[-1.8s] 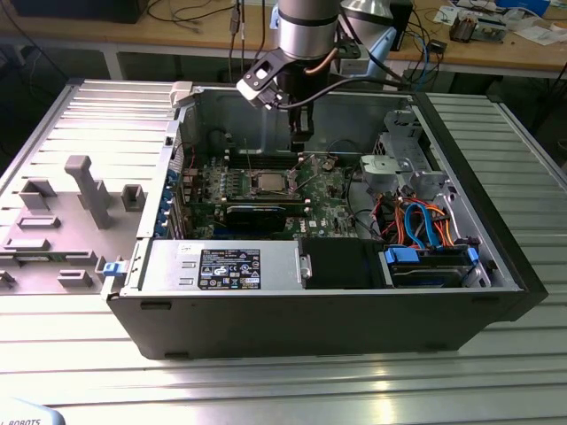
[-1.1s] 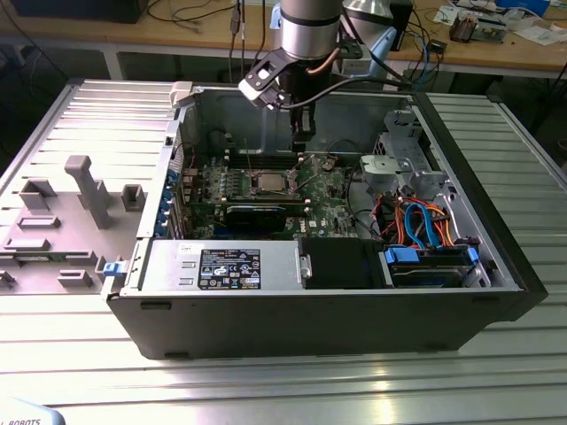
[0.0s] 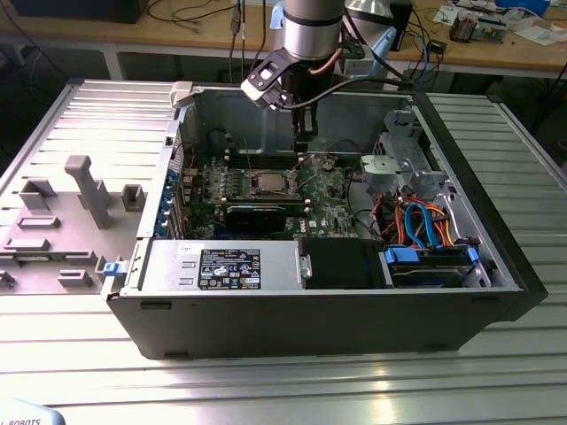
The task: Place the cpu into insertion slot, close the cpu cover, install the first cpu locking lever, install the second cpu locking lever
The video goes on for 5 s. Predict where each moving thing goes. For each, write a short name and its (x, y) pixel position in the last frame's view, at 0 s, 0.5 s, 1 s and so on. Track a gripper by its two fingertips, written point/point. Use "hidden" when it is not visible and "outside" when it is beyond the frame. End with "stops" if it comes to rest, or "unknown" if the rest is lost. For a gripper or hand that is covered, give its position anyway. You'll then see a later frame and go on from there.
gripper: (300, 150)/(300, 150) (302, 150)/(302, 150) (304, 151)/(304, 150) (310, 153)/(310, 153) (311, 156)/(311, 156) (317, 157)/(317, 157) (323, 157)/(323, 157) (327, 158)/(327, 158) (325, 161)/(325, 161) stops

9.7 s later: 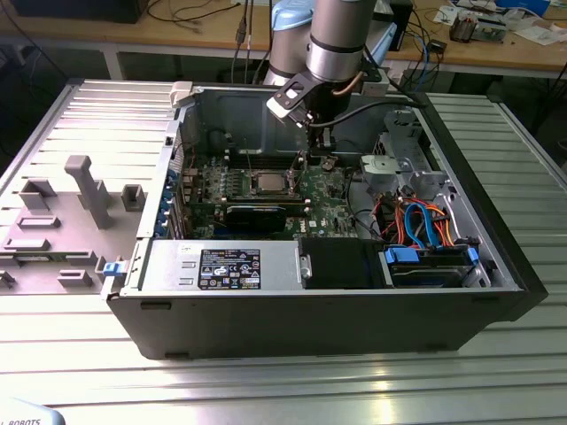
metal CPU socket cover: (297, 168) (296, 168) (296, 168) (295, 168) (295, 167) (294, 167) (289, 170) (283, 174) (278, 177) (272, 180) (271, 181)

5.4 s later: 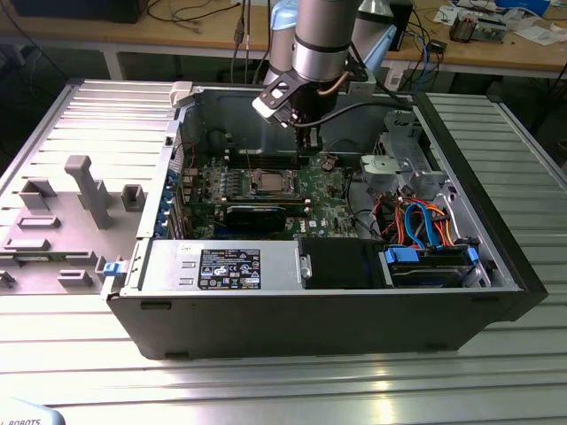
gripper: (301, 163)/(301, 163) (298, 163)/(298, 163) (293, 164)/(293, 163) (282, 166)/(282, 165) (278, 166)/(278, 165) (275, 166)/(275, 166) (271, 168)/(271, 168) (263, 173)/(263, 173) (261, 178)/(261, 177) stops

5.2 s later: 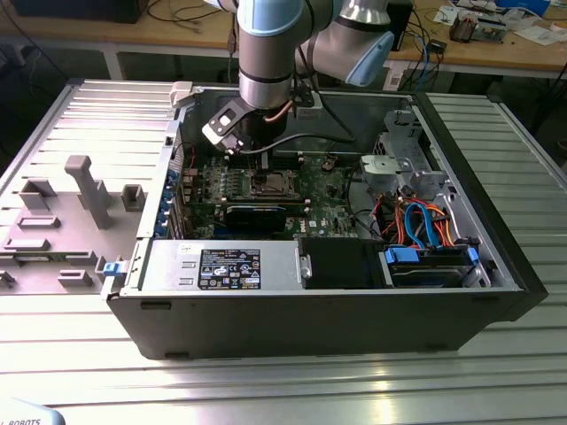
gripper: (260, 181)/(260, 181) (260, 181)/(260, 180) (260, 179)/(260, 179) (264, 179)/(264, 179) (269, 180)/(269, 179) (273, 180)/(273, 180) (275, 180)/(275, 180) (275, 180)/(275, 180) (275, 180)/(275, 180) (276, 178)/(276, 177) (276, 173)/(276, 173)

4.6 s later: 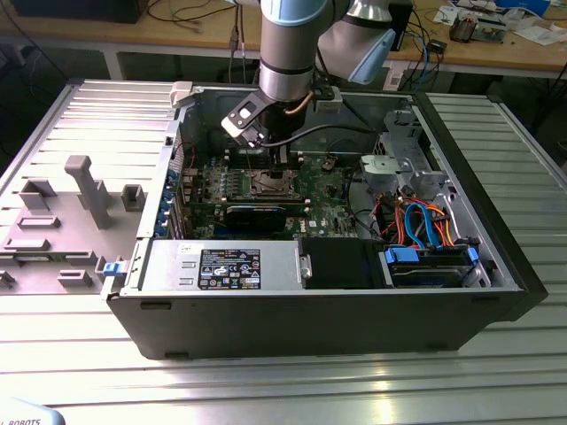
gripper: (276, 177)/(276, 176) (276, 173)/(276, 172) (276, 171)/(276, 171) (276, 169)/(276, 168) (277, 165)/(276, 165) stops

